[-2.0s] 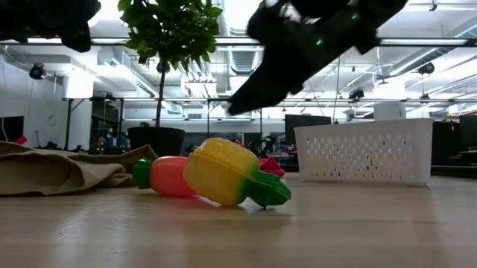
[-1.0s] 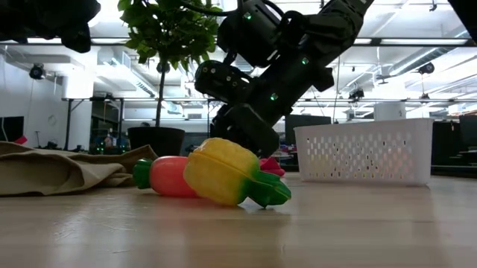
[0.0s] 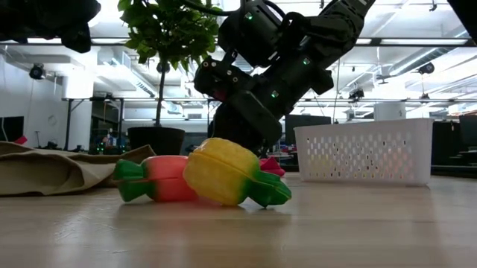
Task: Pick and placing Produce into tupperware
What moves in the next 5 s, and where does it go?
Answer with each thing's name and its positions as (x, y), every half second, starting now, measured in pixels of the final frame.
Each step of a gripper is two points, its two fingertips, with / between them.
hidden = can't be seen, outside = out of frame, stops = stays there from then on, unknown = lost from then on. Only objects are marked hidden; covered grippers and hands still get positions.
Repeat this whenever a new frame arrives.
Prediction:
small red toy fruit: hidden hidden hidden hidden hidden hidden (289, 102) (329, 104) hidden hidden hidden
robot's right gripper: (185, 179)/(187, 174) (185, 178)/(189, 175) (186, 177)/(188, 175) (186, 177)/(187, 175) (186, 175)/(187, 174) (206, 132)/(206, 132) (287, 87)/(288, 87) (334, 113)/(334, 113) (329, 135)/(330, 135) (323, 132)/(326, 132) outside/(277, 7)

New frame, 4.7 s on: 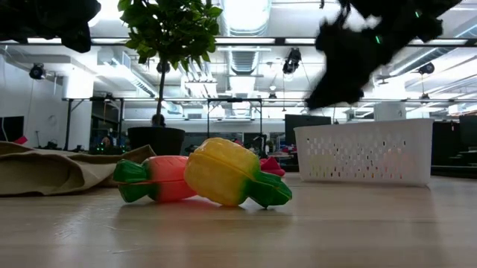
yellow toy pineapple: (235, 174) (235, 174) (235, 174) (235, 174) (235, 174) (235, 174) (235, 174) (235, 174) (235, 174) (250, 145) (279, 94)
robot's right gripper: (306, 108)/(309, 114) outside outside (185, 2)/(217, 31) (195, 97)/(221, 101) (207, 138)/(231, 129) (208, 175)/(232, 159) (201, 207)/(227, 189) (203, 201)/(224, 188) (206, 187)/(221, 180) (254, 105)/(262, 101)

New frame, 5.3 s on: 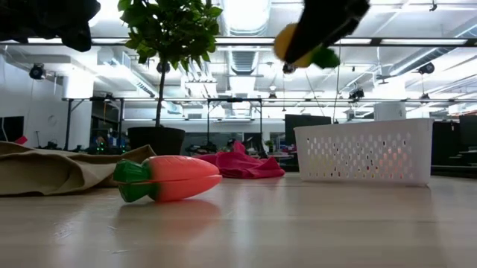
yellow toy pineapple: (305, 48) (361, 71) (367, 111) (366, 135) (361, 151) (356, 165) stops
robot's right gripper: (286, 63)/(292, 65) (347, 79)/(350, 83) (351, 123)/(356, 124) (349, 147)/(353, 147) (336, 139)/(344, 141) (291, 39)/(297, 62) outside/(221, 17) (192, 112)/(185, 112) (183, 173)/(178, 157) (171, 188)/(168, 172) (175, 199)/(173, 184)

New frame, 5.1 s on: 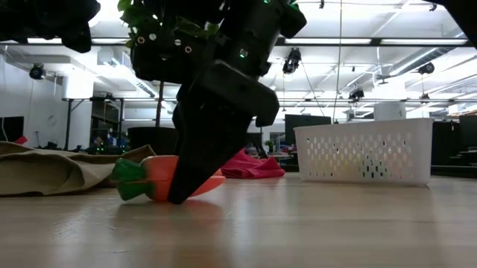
orange toy carrot: (168, 179) (170, 171) (171, 163) (221, 67) (310, 81) (361, 128) (380, 159) stops
robot's right gripper: (176, 200)/(173, 185) (177, 198)/(175, 190) (176, 181)/(175, 175) (221, 82)/(220, 83) (317, 88)/(317, 90) (352, 128)/(354, 129) (320, 91)/(326, 101) outside (357, 10)/(357, 10) (365, 40)/(365, 40) (380, 64)/(380, 64)

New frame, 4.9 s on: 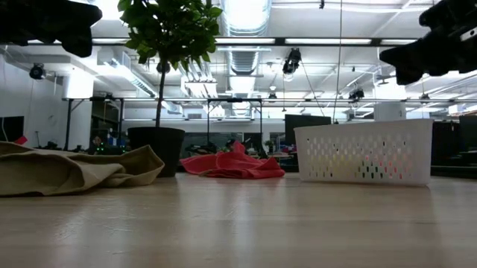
robot's left gripper: (99, 17)/(98, 17) (100, 21)/(99, 20) (104, 28)/(103, 28) (119, 56)/(118, 56) (118, 65)/(118, 65) stops
robot's right gripper: (380, 57)/(380, 57) (375, 76)/(375, 76) stops

